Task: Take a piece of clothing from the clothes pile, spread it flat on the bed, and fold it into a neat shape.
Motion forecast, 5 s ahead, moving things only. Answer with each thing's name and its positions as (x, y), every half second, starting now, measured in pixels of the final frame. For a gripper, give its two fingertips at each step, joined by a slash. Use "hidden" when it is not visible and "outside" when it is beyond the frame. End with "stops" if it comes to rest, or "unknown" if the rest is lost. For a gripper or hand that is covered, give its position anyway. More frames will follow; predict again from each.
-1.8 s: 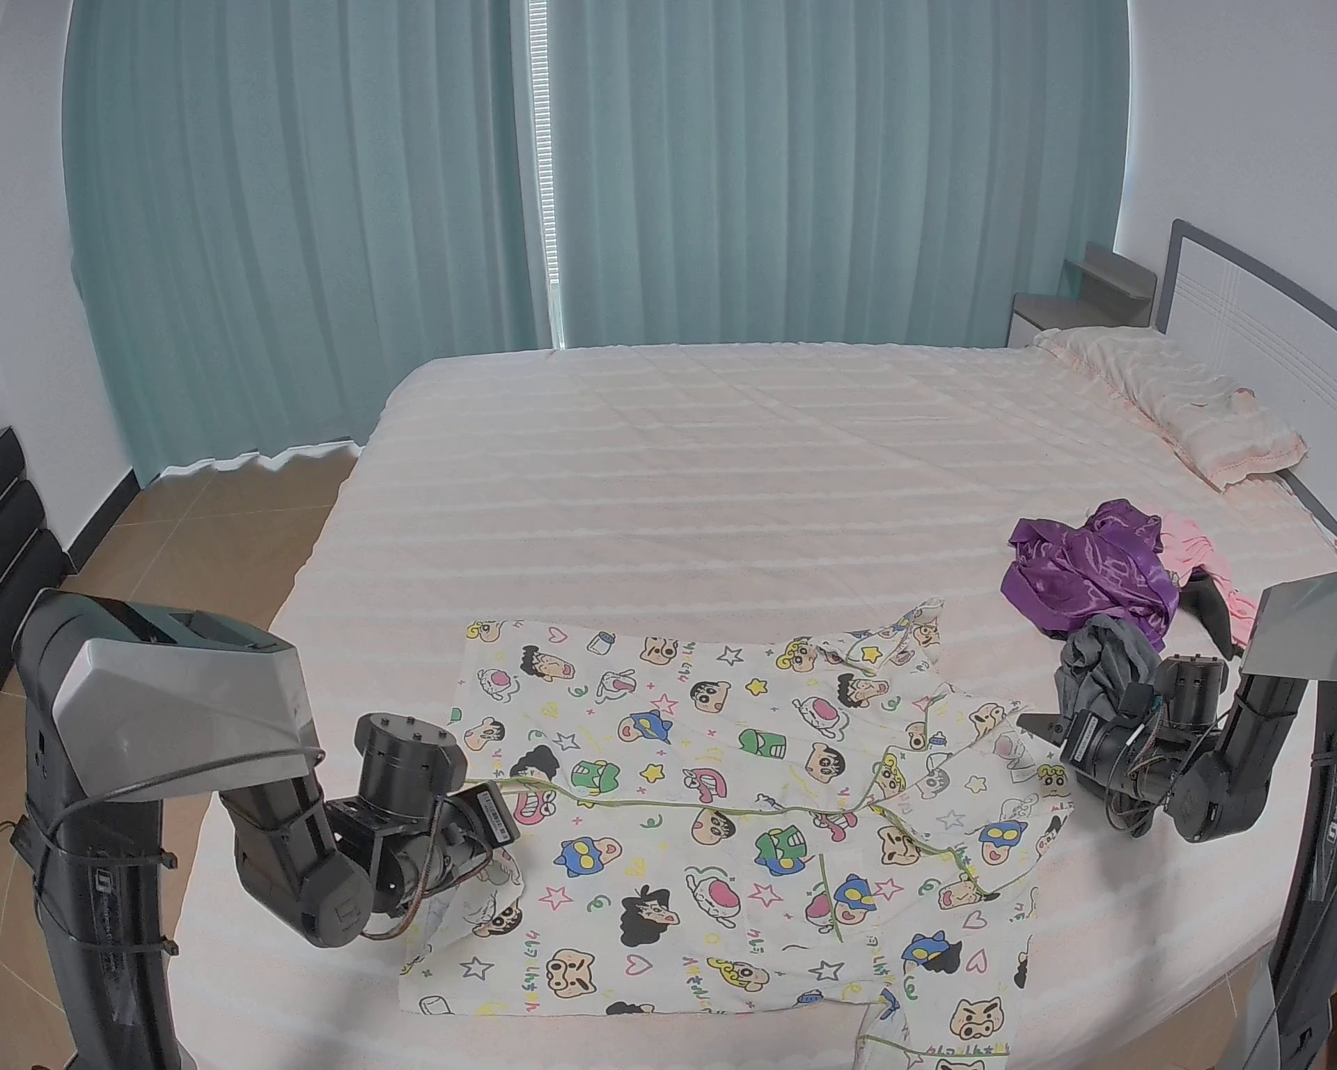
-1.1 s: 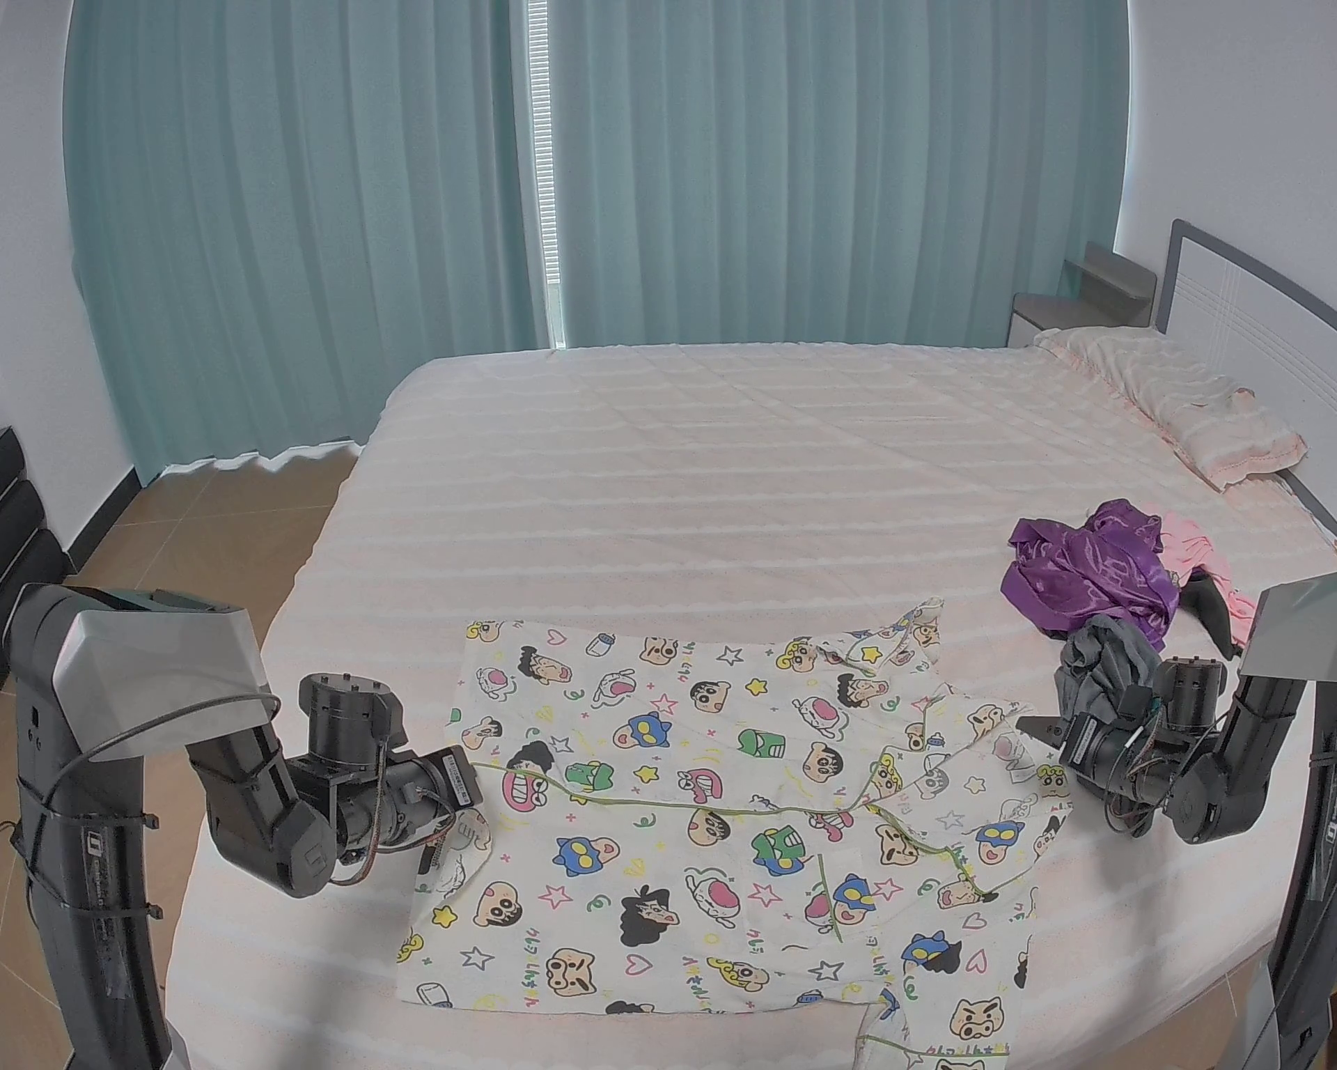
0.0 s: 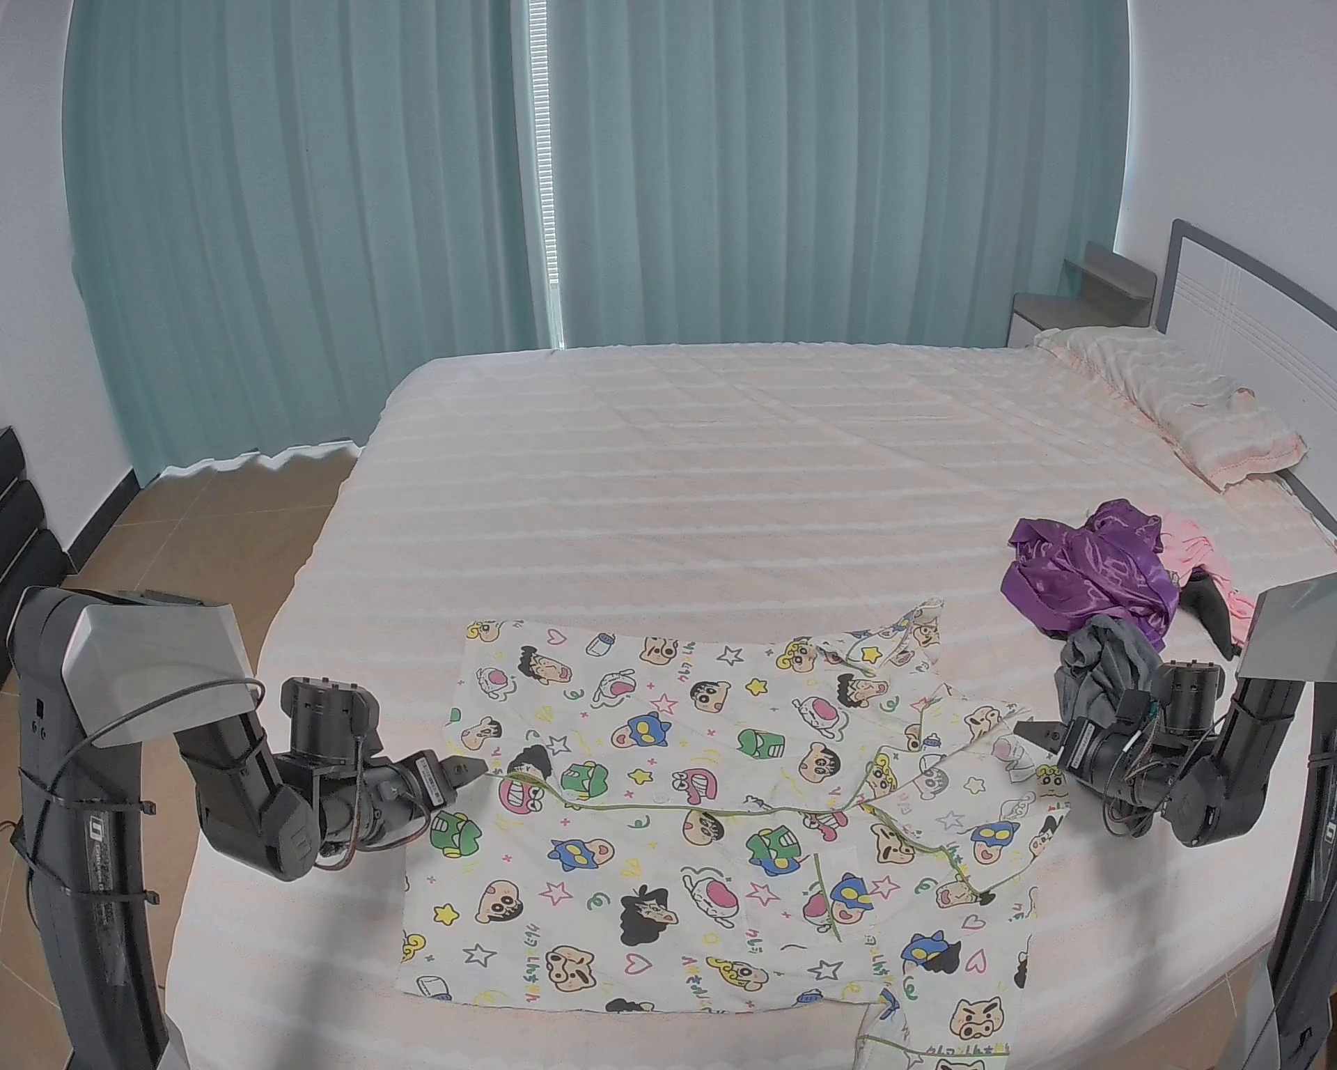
white cartoon-print pajama shirt: (737, 834) (737, 834) (737, 834) (737, 834) (737, 834) (735, 833) (733, 832) (733, 832) (733, 832) (733, 826) (733, 759)
robot's left gripper: (410, 793)/(481, 758) (404, 701)/(456, 642) (427, 661)/(484, 614) (452, 670)/(508, 627) (482, 652)/(485, 650) (454, 645)/(456, 644) (436, 642)/(445, 636) (400, 672)/(454, 625) (385, 734)/(438, 679) (383, 836)/(433, 764) (380, 888)/(435, 818)
robot's right gripper: (1020, 728)/(1070, 756) (1017, 734)/(1067, 762) (1012, 740)/(1063, 768) (1009, 744)/(1060, 771) (1009, 743)/(1060, 769) (1009, 743)/(1061, 769) (1010, 741)/(1061, 768) (1025, 720)/(1075, 749) (1042, 698)/(1091, 729) (1014, 773)/(1066, 807) (973, 848)/(1028, 881)

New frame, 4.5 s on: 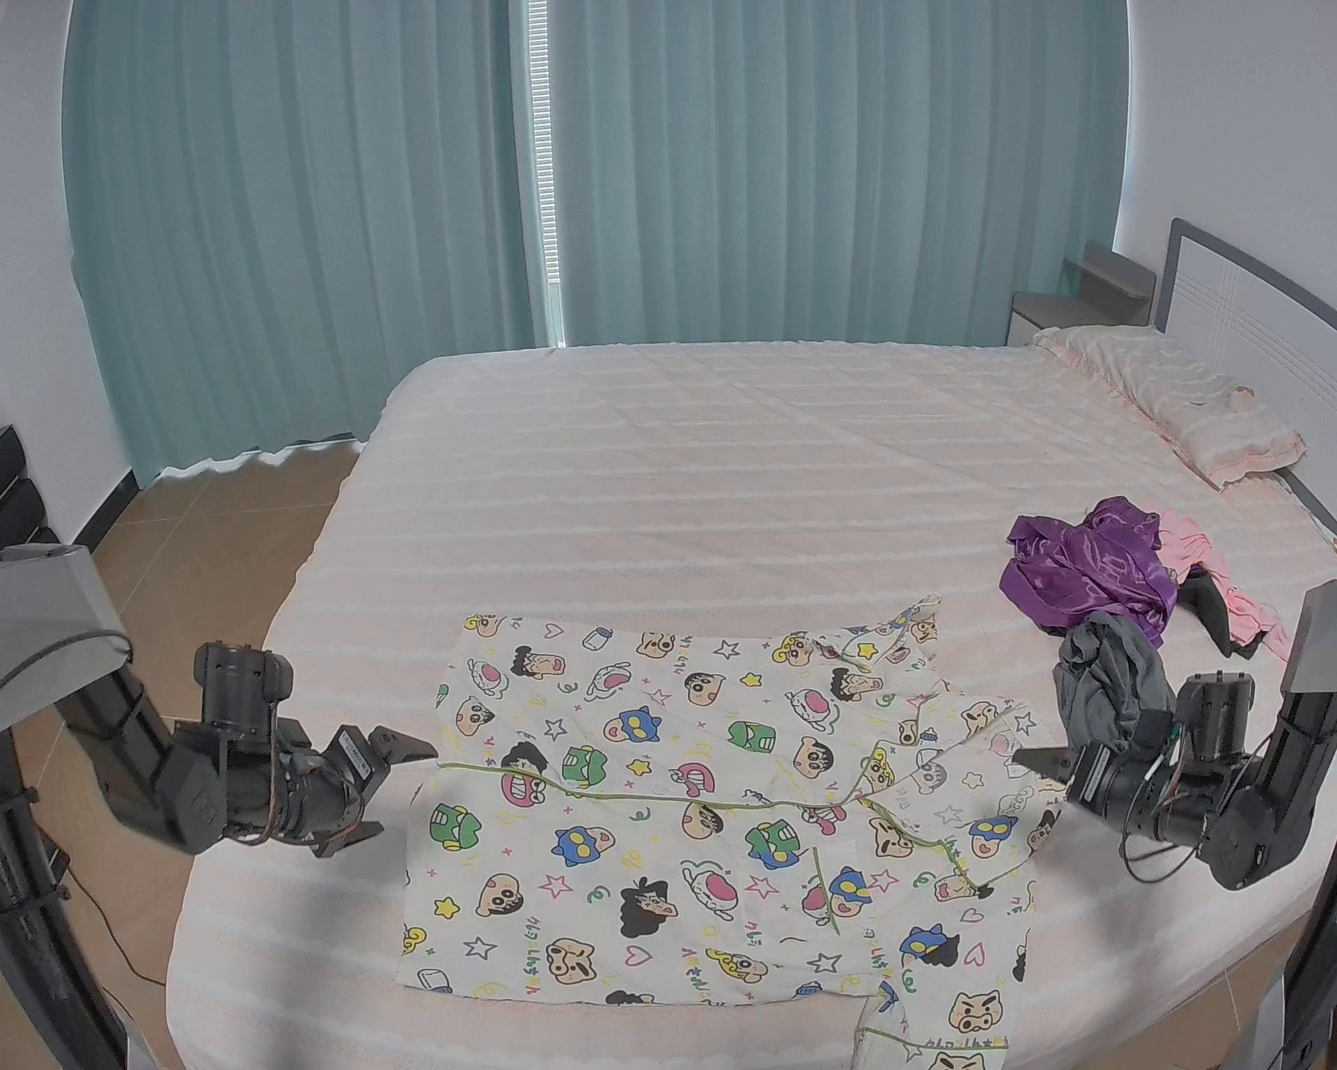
white cartoon-print pajama shirt: (733, 826) (733, 759) (732, 751) stops
robot's left gripper: (383, 836)/(433, 764) (380, 888)/(435, 818) (413, 895)/(483, 835) (432, 895)/(510, 848) (464, 869)/(471, 865) (465, 867)/(469, 865) (462, 875)/(465, 873) (453, 889)/(456, 887) (451, 914)/(454, 912) (412, 894)/(486, 860) (407, 883)/(486, 859)
robot's right gripper: (1014, 773)/(1066, 807) (973, 848)/(1028, 881) (967, 859)/(1025, 891) (960, 870)/(1024, 899) (940, 913)/(1013, 931) (918, 951)/(997, 960) (953, 951)/(957, 951) (987, 965)/(991, 965) (1006, 956)/(1010, 956) stops

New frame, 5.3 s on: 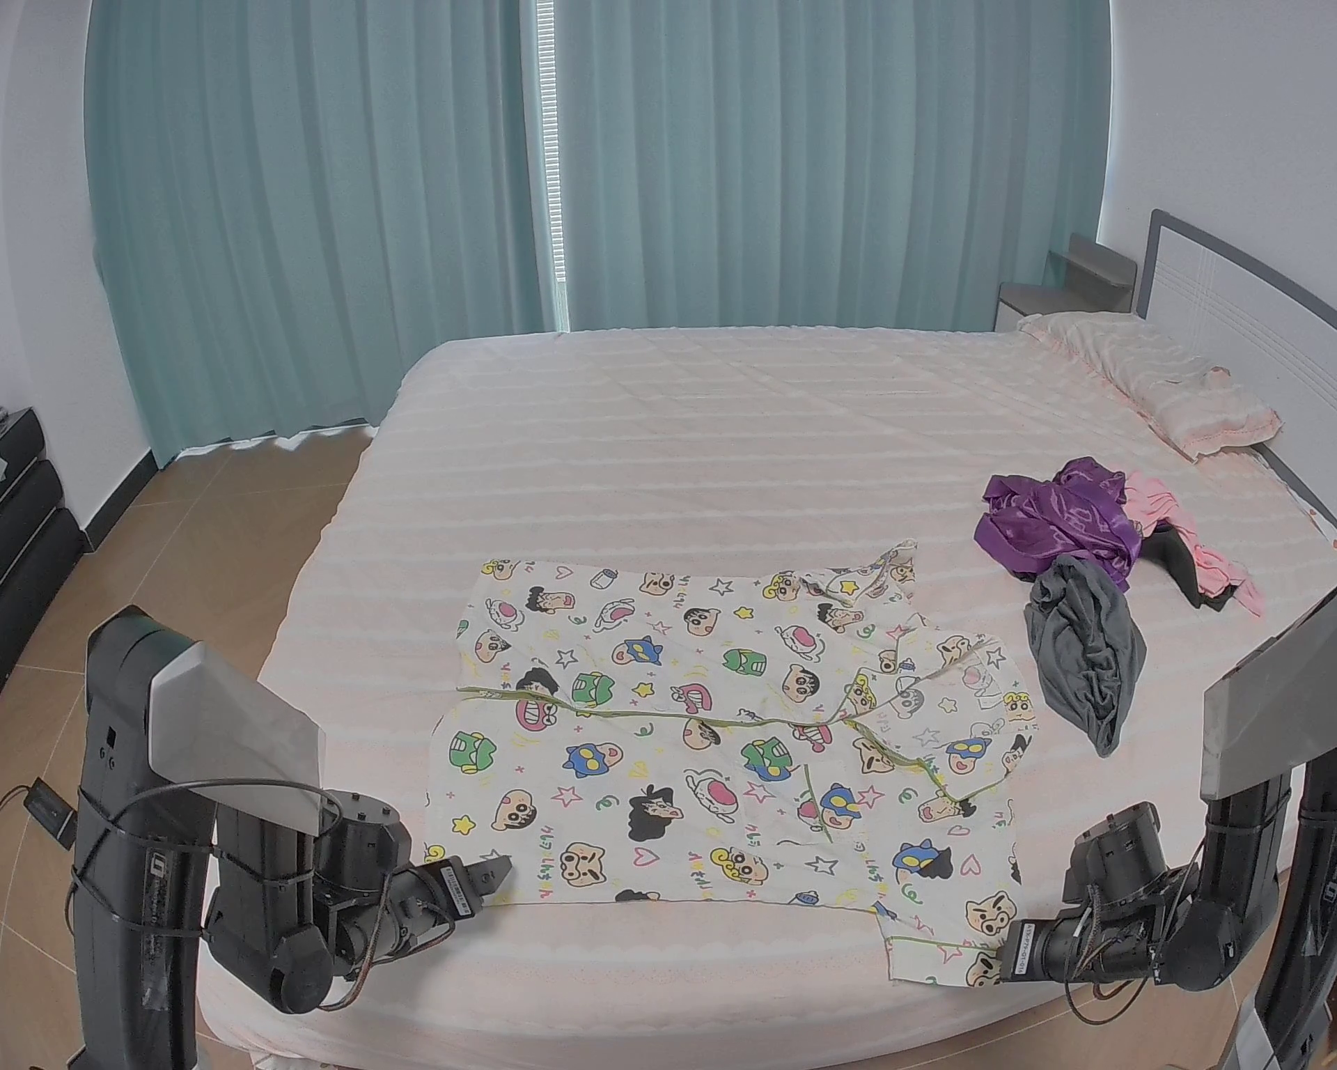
white cartoon-print pajama shirt: (737, 744) (737, 747) (737, 762) (734, 778) (731, 786) (729, 786) (729, 786) (729, 830) (729, 861) (703, 869) (697, 886)
robot's left gripper: (425, 883)/(502, 863) (457, 888)/(462, 887) (444, 914)/(448, 913) (433, 953)/(437, 952) (421, 977)/(449, 975) (378, 939)/(472, 930) (346, 826)/(425, 791) (349, 817)/(427, 779) (357, 821)/(433, 780) (368, 824)/(440, 776) (372, 825)/(443, 776)
robot's right gripper: (1003, 953)/(1007, 953) (1005, 955)/(1010, 955) (1016, 974)/(1021, 974) (1026, 989)/(1031, 988) (1021, 994)/(1036, 992) (991, 968)/(1077, 957) (1004, 919)/(1087, 915) (1005, 901)/(1087, 903) (1004, 902)/(1086, 903) (1000, 897)/(1081, 900) (941, 735)/(1009, 785)

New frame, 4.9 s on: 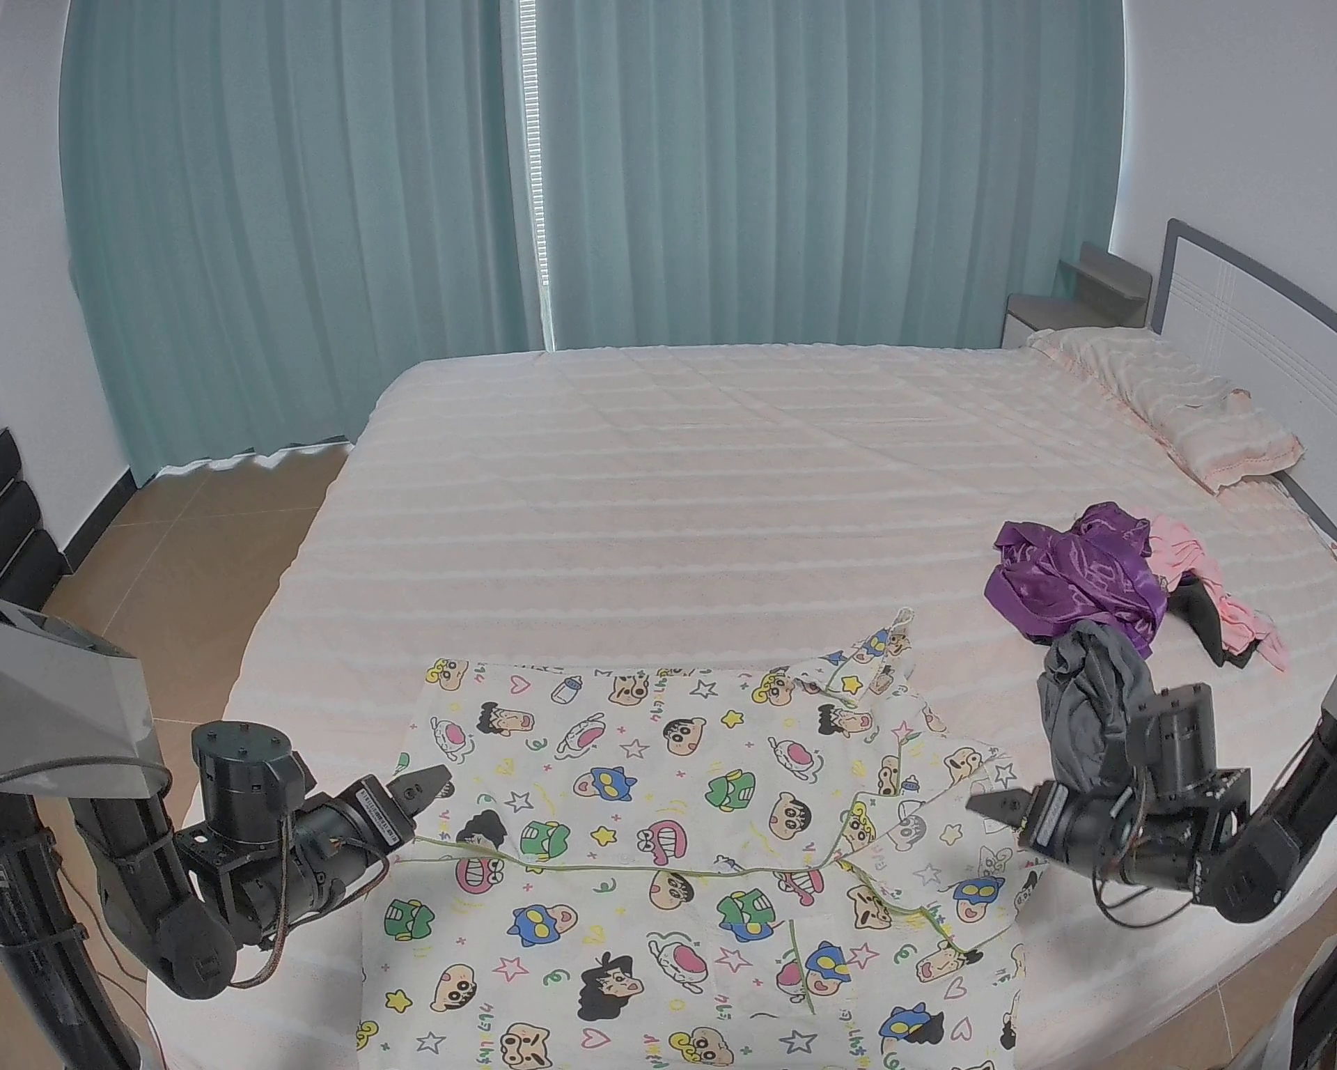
white cartoon-print pajama shirt: (698, 886) (696, 886) (696, 886) (696, 886) (696, 885) (695, 876) (694, 837) (695, 784) (696, 752) stops
robot's left gripper: (371, 824)/(442, 775) (385, 833)/(451, 780) (390, 841)/(449, 779) (388, 852)/(446, 791) (384, 854)/(443, 793) (383, 863)/(442, 802) (382, 883)/(440, 822) (381, 905)/(442, 848) (363, 963)/(446, 930) (370, 934)/(454, 902) (394, 914)/(445, 893)
robot's right gripper: (962, 783)/(1034, 823) (843, 620)/(897, 689) (793, 641)/(848, 704) (799, 613)/(849, 676) (803, 552)/(839, 620) (855, 598)/(899, 666) (928, 683)/(981, 747) (965, 851)/(1026, 892) (933, 903)/(1007, 919) (916, 930)/(994, 932) (916, 936)/(993, 938)

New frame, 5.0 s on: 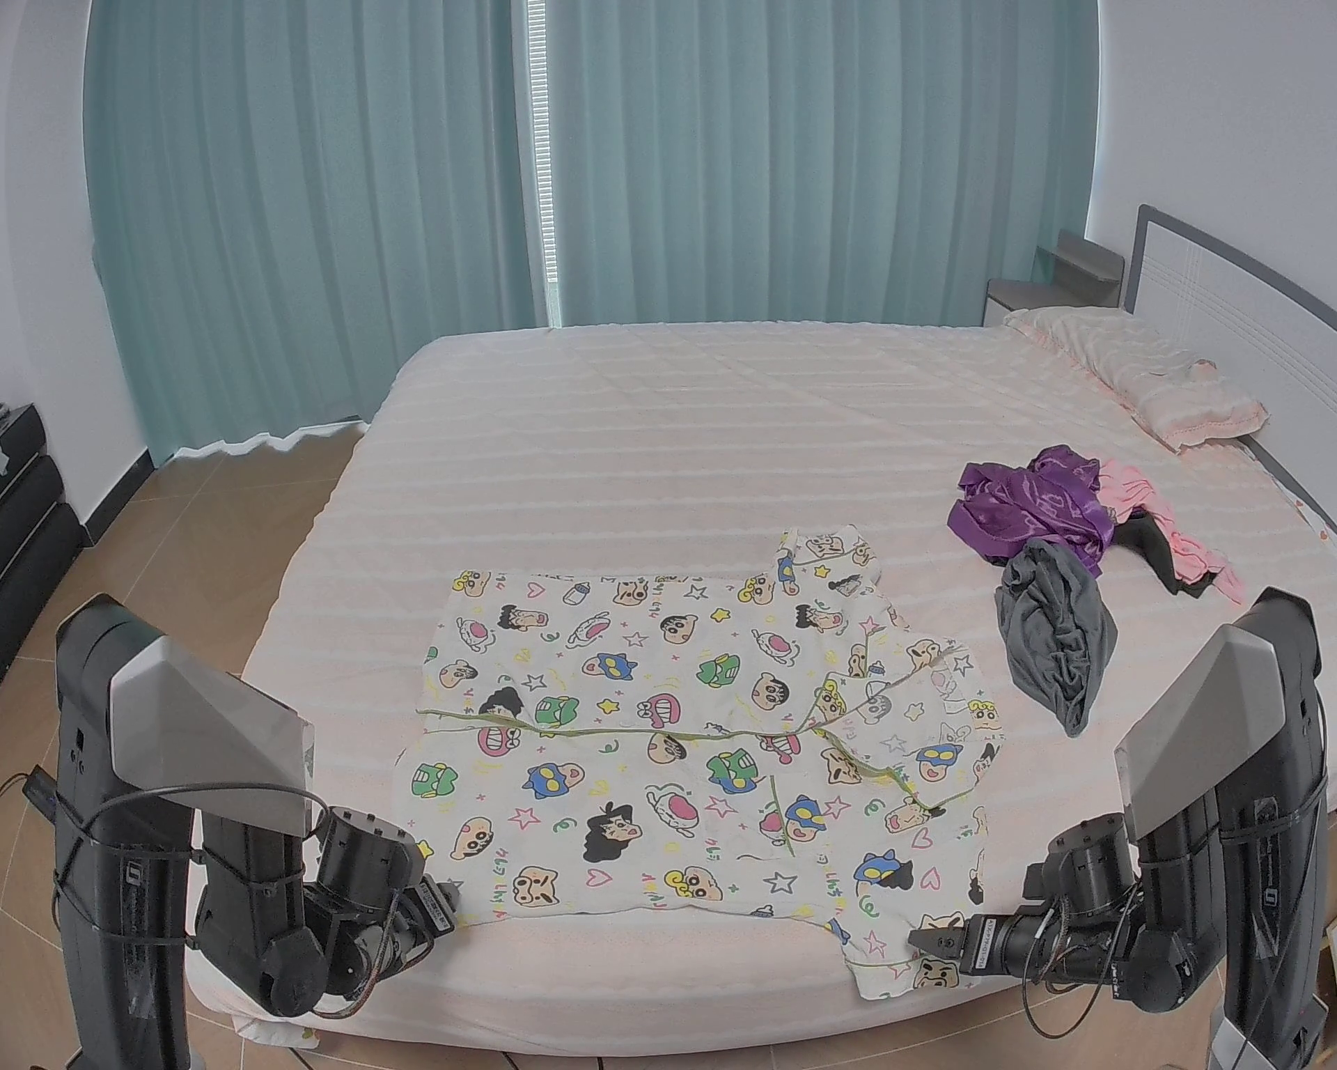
white cartoon-print pajama shirt: (696, 752) (696, 752) (696, 752) (696, 738) (700, 721) (700, 723) (700, 723) (700, 733) (702, 746) (710, 763) (710, 792)
robot's left gripper: (394, 914)/(445, 893) (403, 888)/(407, 886) (403, 873)/(407, 871) (392, 834)/(395, 831) (384, 805)/(387, 803) (385, 805)/(388, 802) (384, 802)/(388, 799) (397, 822)/(401, 820) (393, 862)/(397, 859) (390, 900)/(395, 898) (384, 967)/(390, 966)
robot's right gripper: (916, 936)/(993, 938) (913, 938)/(990, 937) (934, 926)/(945, 925) (952, 837)/(955, 837) (926, 812)/(984, 820) (943, 840)/(1006, 836) (946, 852)/(976, 846) (975, 890)/(979, 889) (994, 941)/(997, 940) (1023, 965)/(1026, 964) (1040, 986)/(1044, 984)

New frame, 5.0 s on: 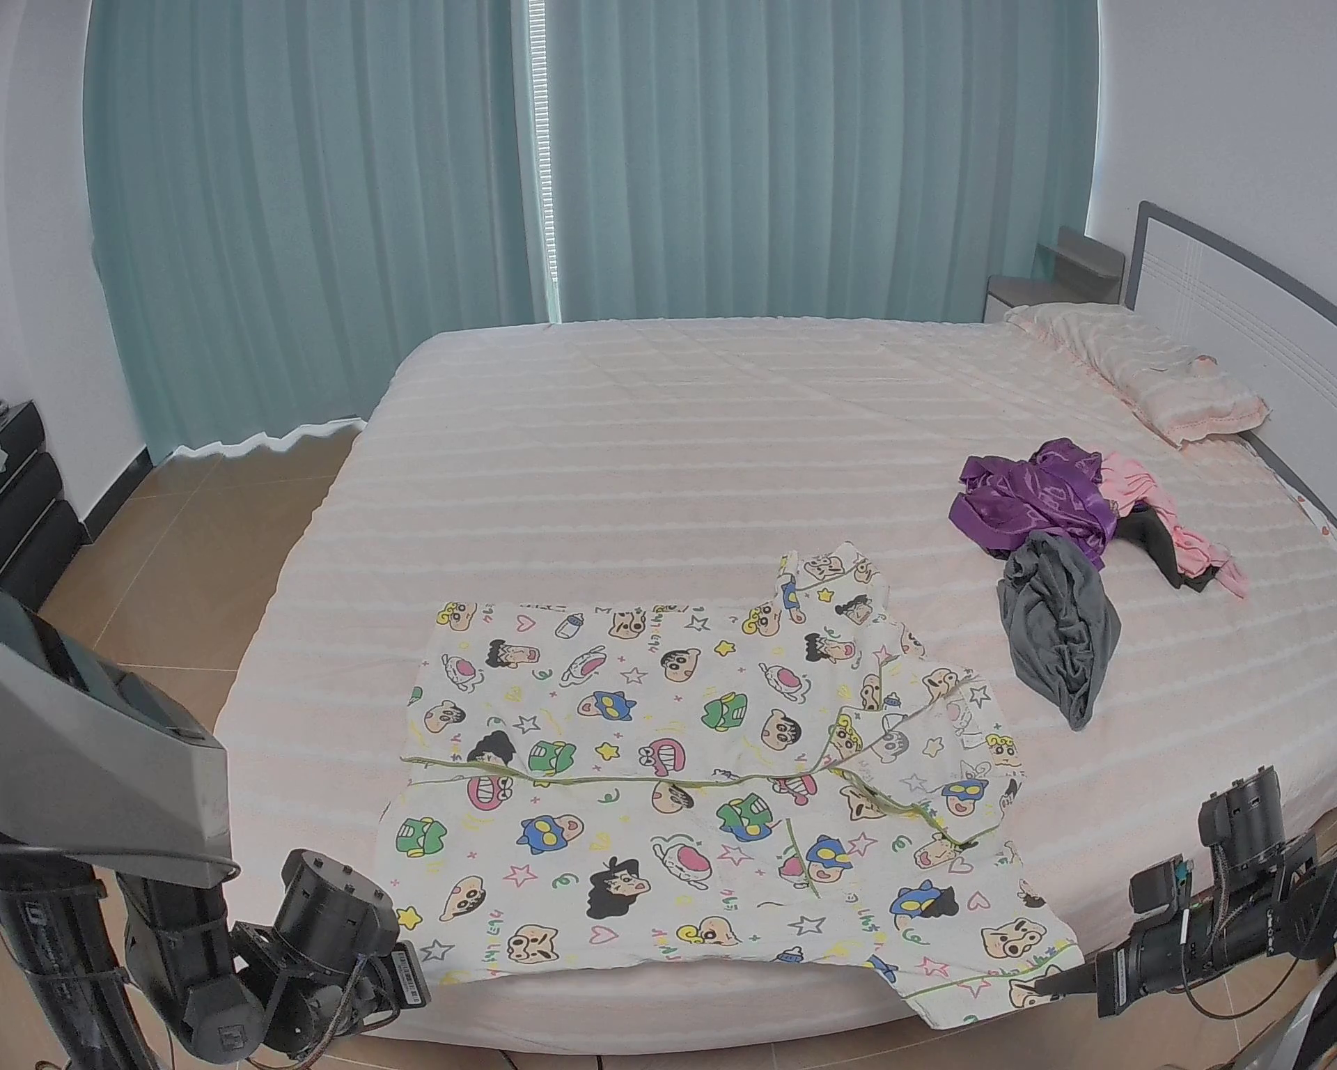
white cartoon-print pajama shirt: (710, 792) (712, 786) (714, 779) (714, 772) (713, 765) (711, 757) stops
robot's left gripper: (384, 967)/(390, 966) (385, 957)/(390, 957) (384, 856)/(389, 855) (393, 795)/(397, 794) (407, 791)/(412, 789) (415, 787)/(419, 785) (421, 775)/(425, 772) (423, 772)/(427, 770) (380, 787)/(454, 738) (369, 813)/(430, 736) (383, 831)/(427, 741)
robot's right gripper: (1040, 986)/(1044, 984) (1056, 984)/(1060, 982) (1047, 891)/(1051, 889) (1016, 829)/(1019, 828) (998, 764)/(1001, 764) (983, 740)/(987, 740) (975, 728)/(978, 729) (963, 731)/(968, 733) (943, 698)/(1005, 738) (948, 676)/(984, 757) (920, 715)/(961, 792)

